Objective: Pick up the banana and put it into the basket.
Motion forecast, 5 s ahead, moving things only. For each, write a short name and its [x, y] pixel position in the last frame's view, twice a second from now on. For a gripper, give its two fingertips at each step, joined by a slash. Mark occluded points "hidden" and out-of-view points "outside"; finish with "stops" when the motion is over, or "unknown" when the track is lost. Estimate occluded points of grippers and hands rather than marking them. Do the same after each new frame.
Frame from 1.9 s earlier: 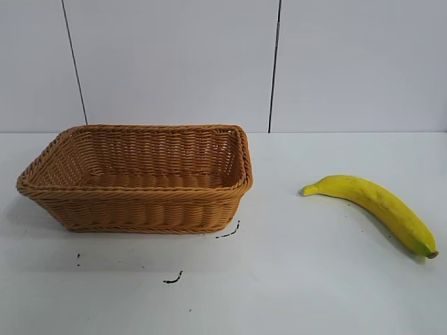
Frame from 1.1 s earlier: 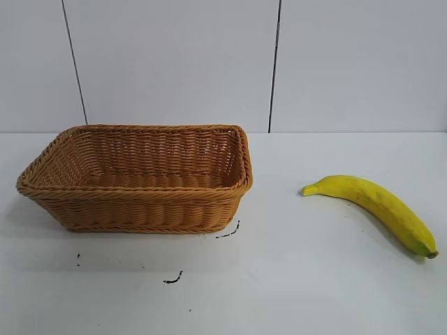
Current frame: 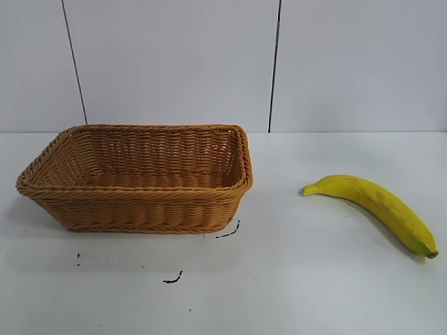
yellow banana: [379, 207] [379, 207] [379, 207] [379, 207] [379, 207] [381, 206] [353, 153] [321, 94] [275, 75] [214, 102] [153, 128]
black robot gripper: outside [405, 123]/[446, 113] [367, 164]/[423, 153] [361, 193]/[417, 182] [351, 213]/[407, 203] [372, 220]/[404, 208] [347, 169]/[375, 157] [315, 111]/[343, 98] [271, 93]/[298, 79] [214, 119]/[239, 104] [158, 144]/[179, 129]

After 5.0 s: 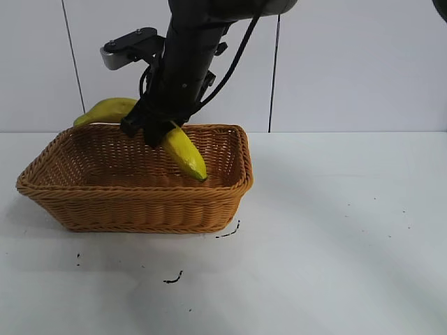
yellow banana: [148, 130] [145, 143] [135, 175] stops
black robot gripper: [153, 147]/[175, 131] [149, 147]/[177, 129] [151, 127]/[202, 101] [217, 110]/[275, 103] [298, 137]/[353, 132] [379, 164]/[431, 160] outside outside outside outside outside

